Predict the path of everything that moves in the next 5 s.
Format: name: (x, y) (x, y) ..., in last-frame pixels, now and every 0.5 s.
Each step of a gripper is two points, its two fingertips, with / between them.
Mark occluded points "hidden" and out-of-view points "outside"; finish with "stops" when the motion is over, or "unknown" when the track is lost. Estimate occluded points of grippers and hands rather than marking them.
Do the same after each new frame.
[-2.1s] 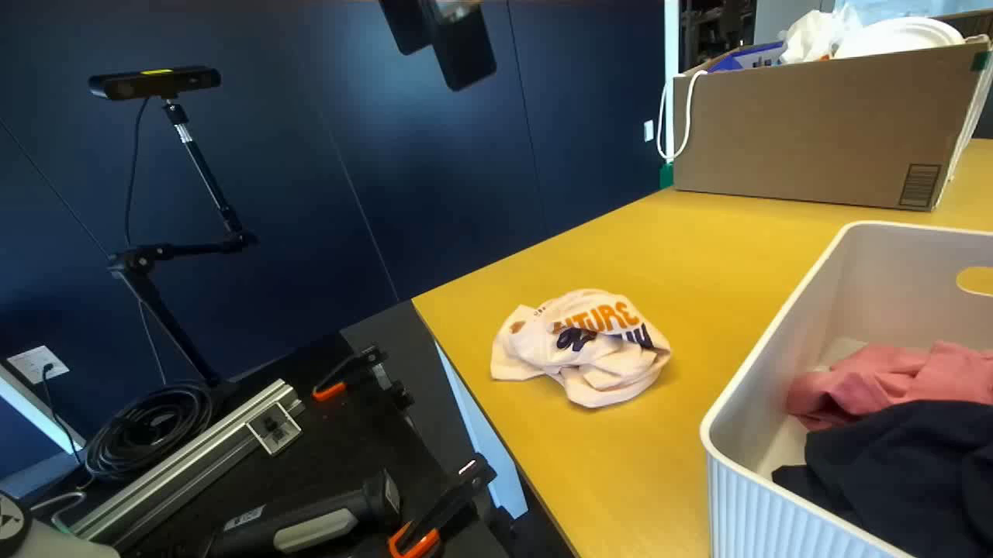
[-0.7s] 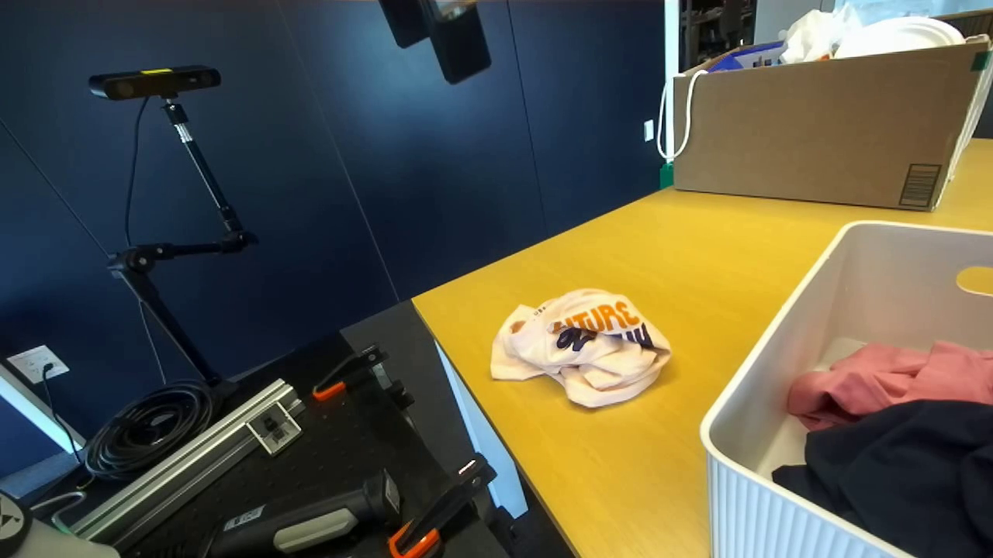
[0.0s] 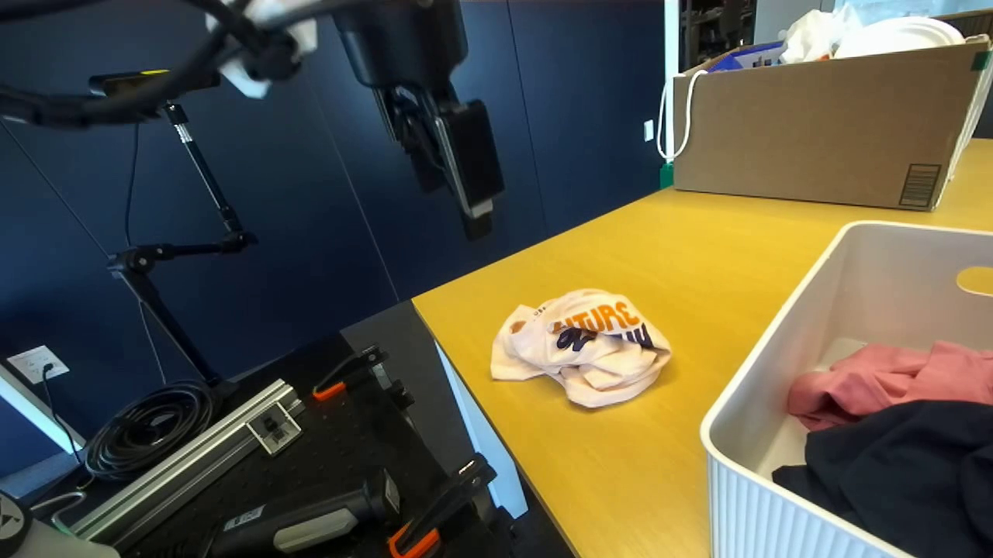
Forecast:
pale pink printed T-shirt: (583, 346) (583, 346) (583, 346) (584, 346) (585, 347) (585, 347) (586, 346) (610, 337) (688, 314) (713, 280) (726, 226)
gripper: (481, 235)/(436, 193) (539, 259)/(492, 227) (543, 268)/(502, 242) (550, 315)/(511, 288) (563, 328)/(523, 301) (564, 321)/(541, 305) (563, 322)/(561, 320) (626, 286)/(623, 284) (726, 232)/(722, 230) (760, 162)/(755, 161) (738, 54)/(734, 54)

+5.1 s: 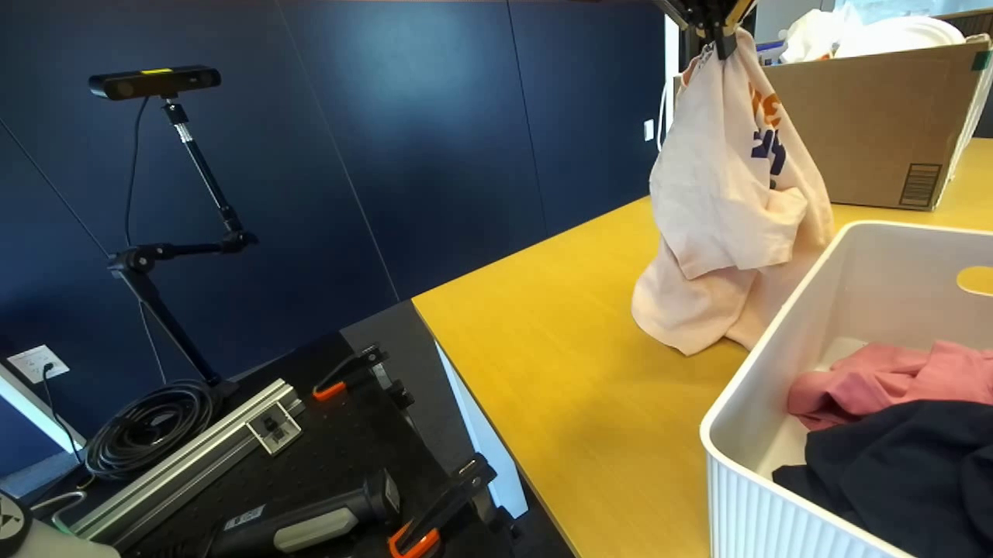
pale pink printed T-shirt: (729, 211) (696, 240) (694, 276) stops
gripper: (728, 56)/(724, 56) (673, 88)/(662, 87) (671, 87)/(631, 81) (639, 135)/(589, 116) (621, 188)/(575, 166) (590, 219)/(549, 192) (564, 263)/(525, 233) (549, 291)/(503, 267) (543, 299)/(496, 276) (588, 303)/(529, 288) (644, 310)/(580, 317)

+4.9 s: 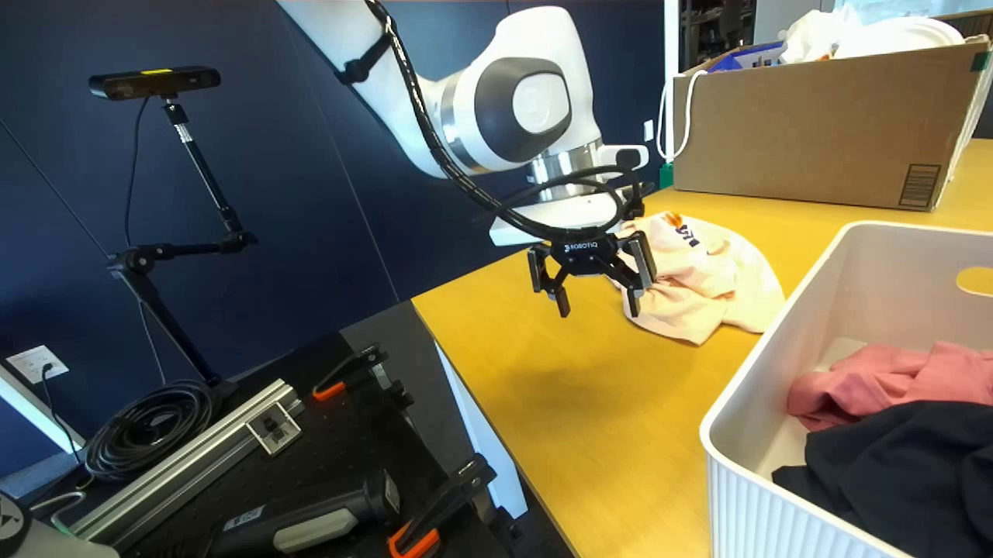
pale pink printed T-shirt: (694, 276) (694, 276) (694, 276) (694, 276) (694, 276) (693, 276) (687, 278) (672, 281) (643, 286) (606, 297) (580, 305)
gripper: (635, 313)/(570, 315) (676, 298)/(612, 311) (673, 282)/(615, 297) (658, 276)/(603, 288) (646, 294)/(593, 301) (643, 304)/(590, 307) (635, 305)/(582, 306) (609, 306)/(559, 307) (576, 312)/(527, 313) (529, 318)/(482, 320) (502, 320)/(454, 323)

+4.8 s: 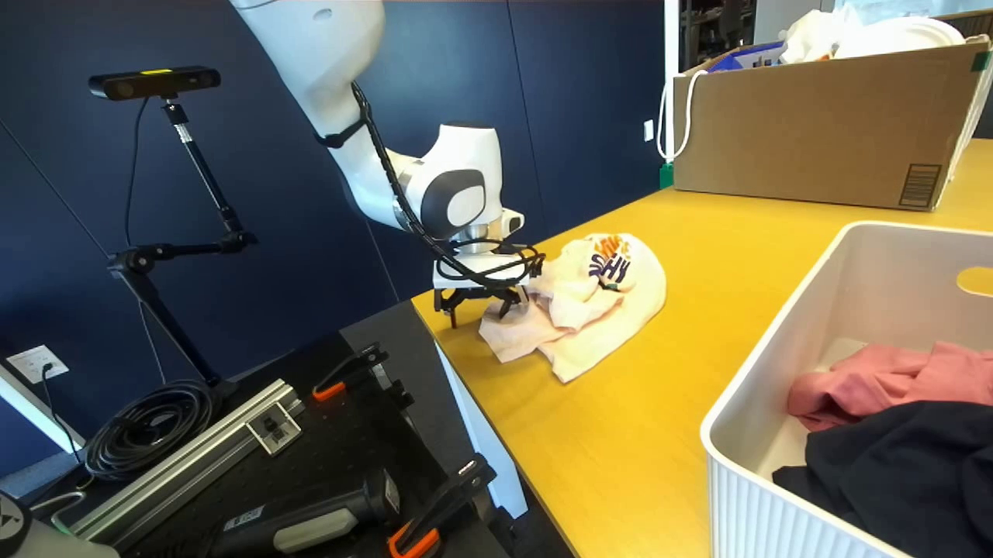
gripper: (505, 322)/(458, 324) (512, 306)/(462, 311) (551, 294)/(498, 301) (576, 294)/(524, 305) (579, 300)/(544, 308) (577, 304)/(570, 306) (579, 290)/(577, 291) (555, 249)/(553, 249) (515, 234)/(513, 235) (504, 227)/(503, 227) (527, 219)/(525, 219)

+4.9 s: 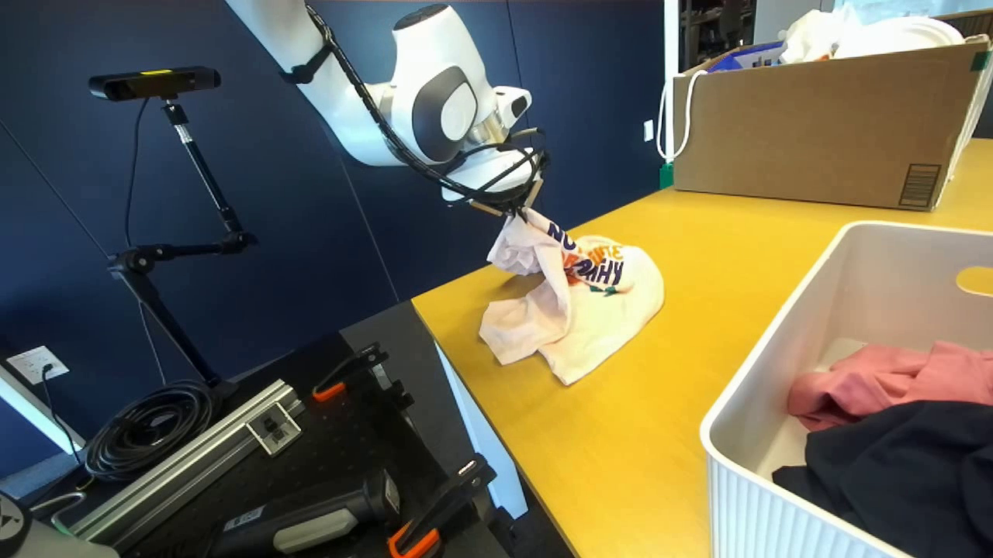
gripper: (524, 220)/(522, 220) (531, 210)/(530, 211) (529, 211)/(521, 213) (539, 209)/(507, 216) (528, 245)/(481, 248) (524, 282)/(475, 279) (528, 312)/(478, 304) (506, 337)/(458, 328) (505, 357)/(457, 345) (540, 340)/(490, 327) (566, 320)/(515, 311)

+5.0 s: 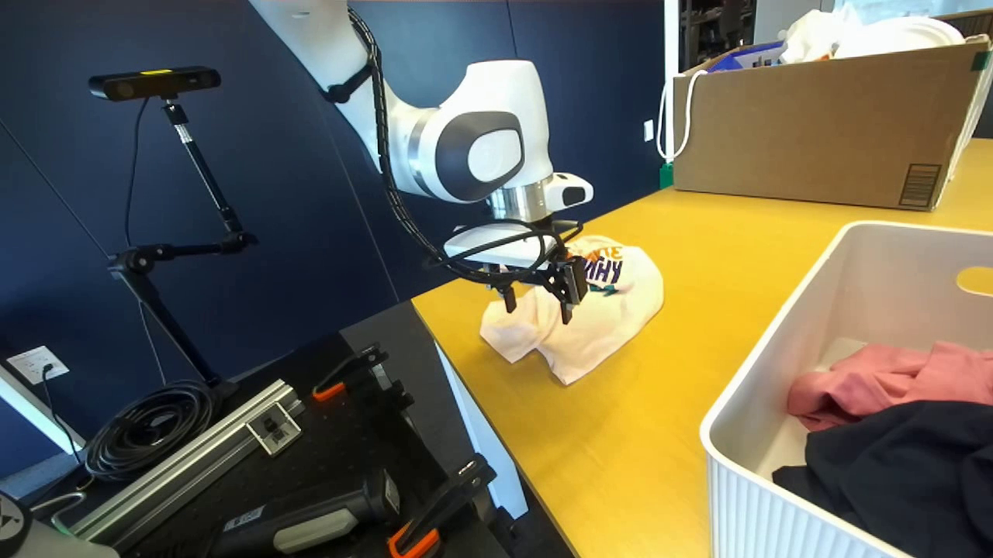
gripper: (566, 320)/(515, 311) (559, 332)/(509, 322) (559, 331)/(508, 321) (553, 332)/(501, 320) (550, 332)/(498, 320) (547, 335)/(496, 323) (544, 335)/(494, 322) (544, 327)/(494, 314) (542, 326)/(494, 312) (546, 330)/(499, 315) (540, 328)/(503, 316)

